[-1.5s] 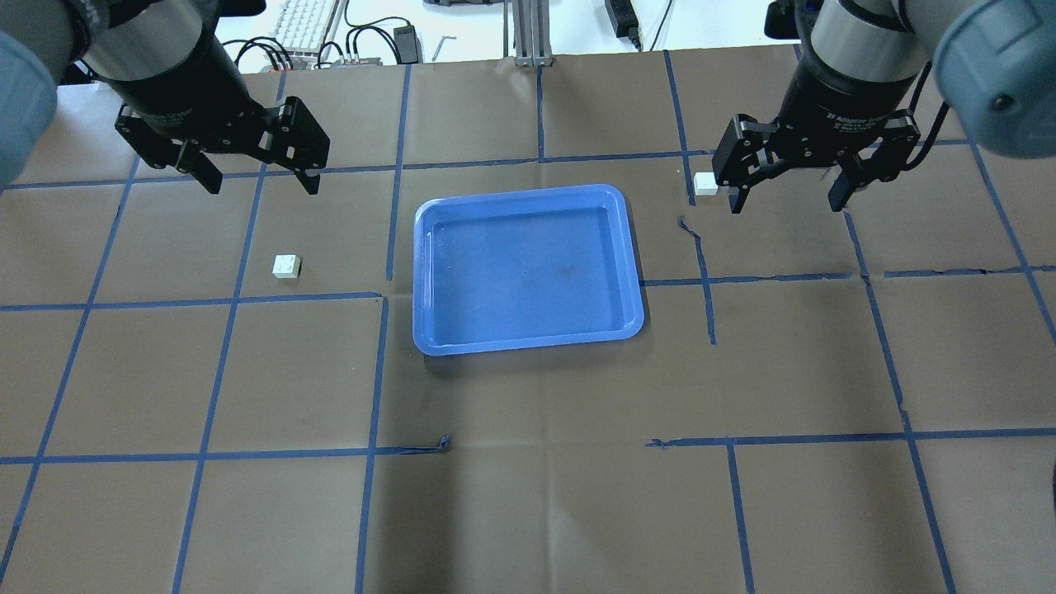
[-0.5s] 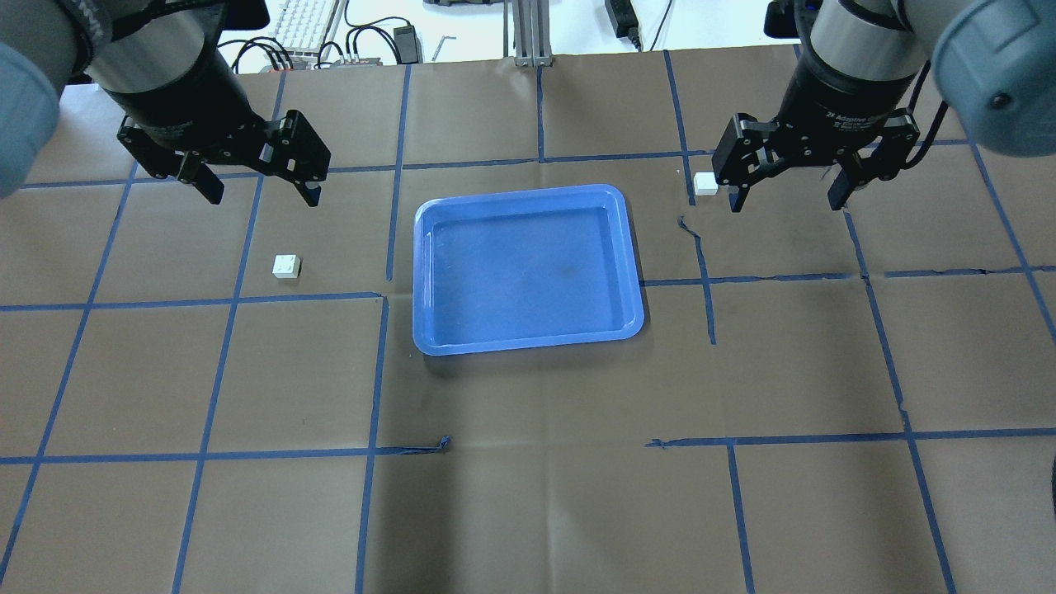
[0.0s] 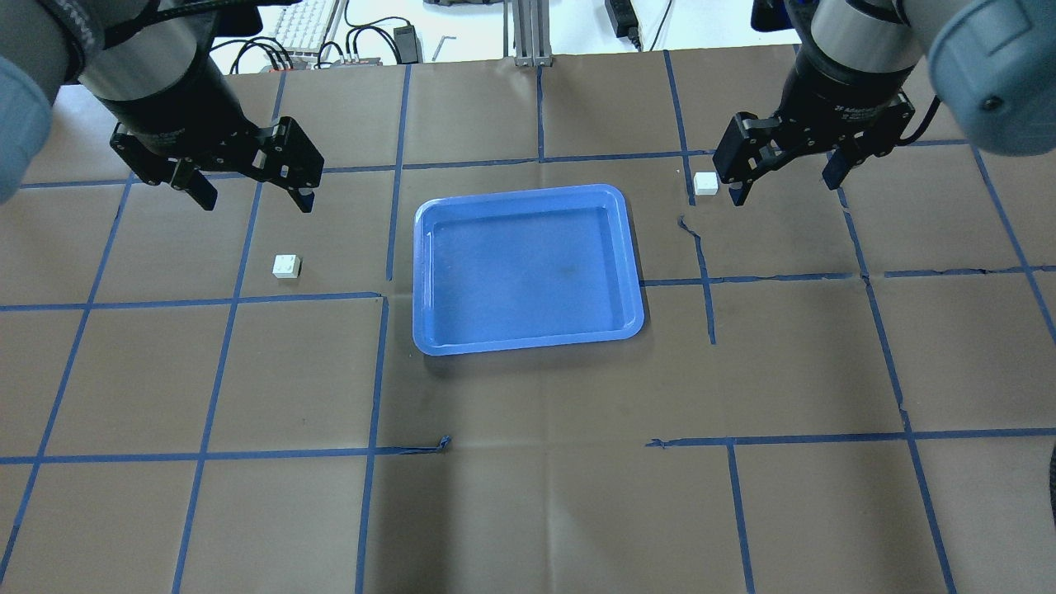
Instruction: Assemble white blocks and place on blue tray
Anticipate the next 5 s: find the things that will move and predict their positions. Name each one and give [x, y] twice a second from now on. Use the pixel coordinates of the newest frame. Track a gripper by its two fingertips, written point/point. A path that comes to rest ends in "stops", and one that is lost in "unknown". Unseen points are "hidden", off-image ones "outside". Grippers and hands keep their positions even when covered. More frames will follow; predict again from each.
small white block: [287, 266] [287, 266] [287, 266] [287, 266] [287, 266] [286, 265] [292, 261] [330, 250] [392, 251] [468, 262] [496, 266]
robot's left gripper: [219, 210]/[307, 210] [202, 261]/[283, 257] [193, 276]/[262, 276] [220, 247]/[280, 248] [249, 255]/[302, 256] [265, 268]/[308, 269] [274, 261]/[293, 263] [314, 243]/[331, 252] [406, 246]/[419, 260] [461, 248]/[469, 266] [495, 251]/[498, 271]
robot's right gripper: [738, 199]/[824, 184] [750, 205]/[813, 164] [791, 191]/[811, 130] [818, 139]/[799, 78] [793, 125]/[775, 70] [757, 167]/[747, 120] [734, 195]/[723, 149] [727, 205]/[716, 160] [724, 210]/[714, 167] [717, 204]/[710, 178] [715, 195]/[711, 179]

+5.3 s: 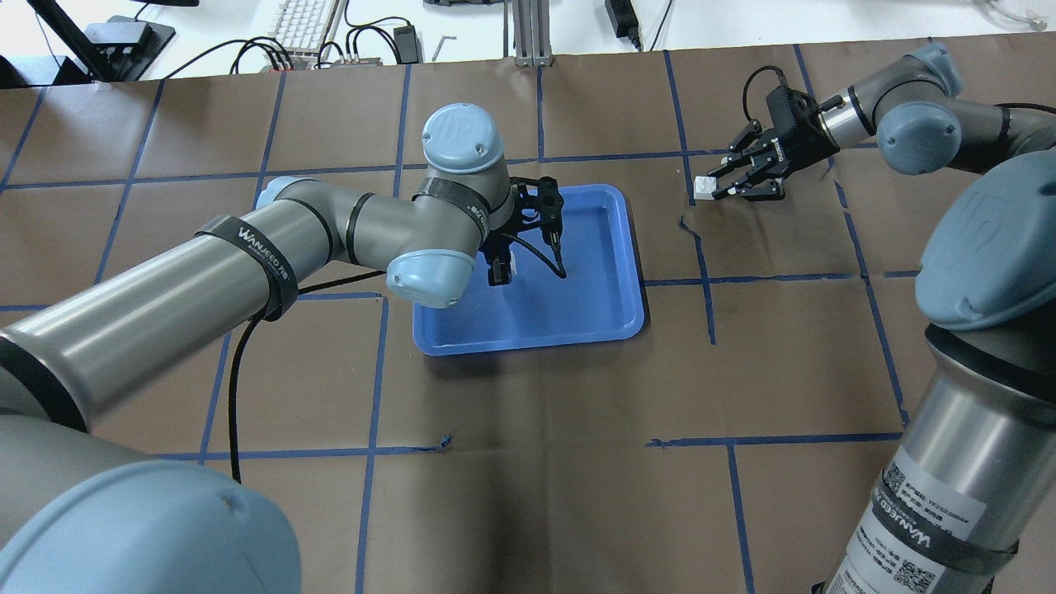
small white block: [705, 188] [714, 161] [718, 161] [715, 169] [620, 213] [555, 246] [532, 255] [530, 267] [527, 273] stops
robot's left gripper: [503, 255]/[504, 275] [503, 257]/[506, 291] [499, 236]/[504, 283] [476, 215]/[491, 266] [427, 221]/[453, 279] [357, 213]/[404, 263] [315, 222]/[388, 253] [302, 234]/[387, 248] [300, 233]/[386, 246] [299, 230]/[384, 243] [296, 224]/[382, 236]
robot's right gripper: [716, 193]/[712, 176] [724, 172]/[720, 154] [735, 164]/[729, 144] [705, 193]/[697, 174] [629, 223]/[622, 204] [569, 255]/[564, 235] [541, 264]/[539, 245] [540, 274]/[538, 255] [539, 281]/[537, 263] stops

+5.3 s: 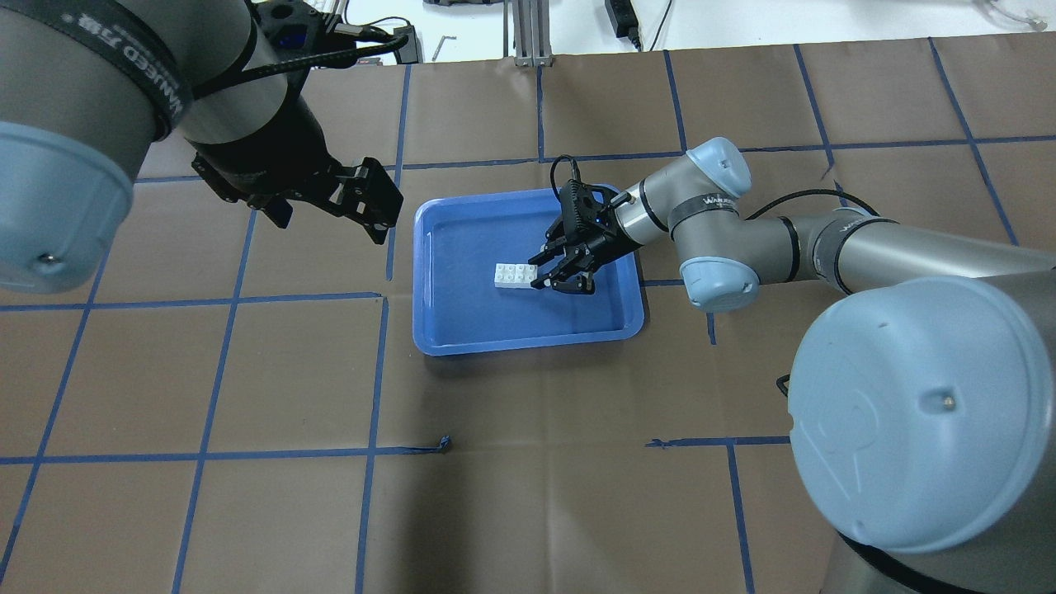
robot's left gripper: [292, 221]/[379, 235] [289, 221]/[376, 234] [289, 220]/[375, 233] [288, 222]/[375, 235] [288, 221]/[375, 234] [288, 220]/[375, 233] [269, 216]/[356, 228] [256, 213]/[343, 224] [259, 215]/[346, 225] [265, 220]/[351, 227] [237, 217]/[325, 213]
robot's right gripper: [535, 284]/[533, 265] [535, 284]/[533, 265] [536, 286]/[533, 263] [535, 287]/[533, 263] [535, 286]/[533, 263] [535, 288]/[533, 266] [535, 290]/[533, 267] [534, 289]/[532, 267] [529, 287]/[526, 258] [538, 262]/[537, 211] [570, 238]/[587, 190]

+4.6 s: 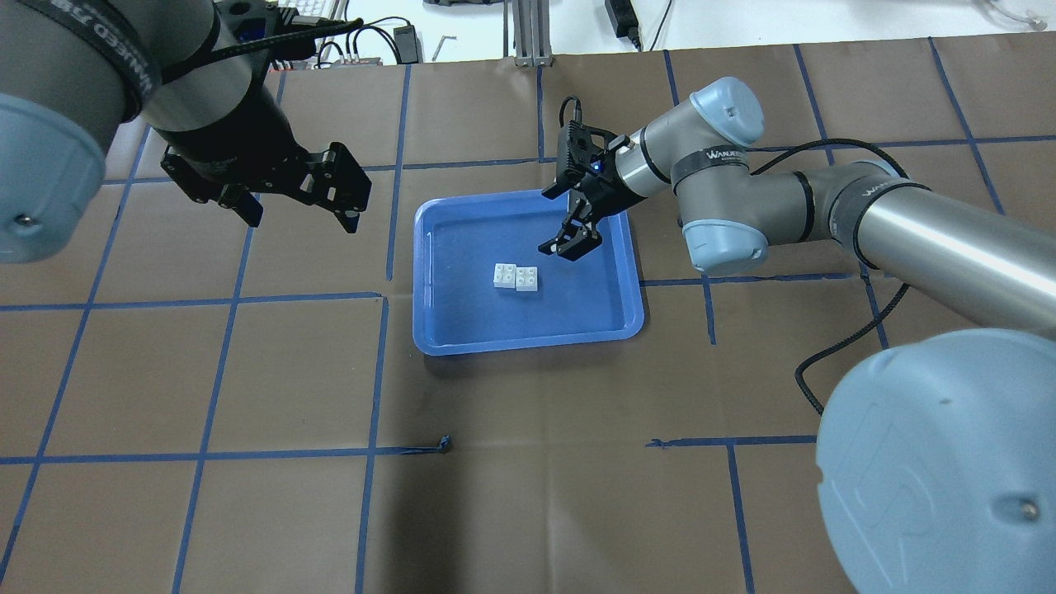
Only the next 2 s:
robot's left gripper: [264, 220]/[351, 225] [232, 217]/[321, 212] [206, 215]/[298, 212] [219, 220]/[309, 216] [230, 216]/[318, 211]
robot's right gripper: [540, 255]/[542, 204] [579, 239]/[598, 192] [635, 220]/[676, 179] [712, 199]/[783, 176] [744, 193]/[834, 183]

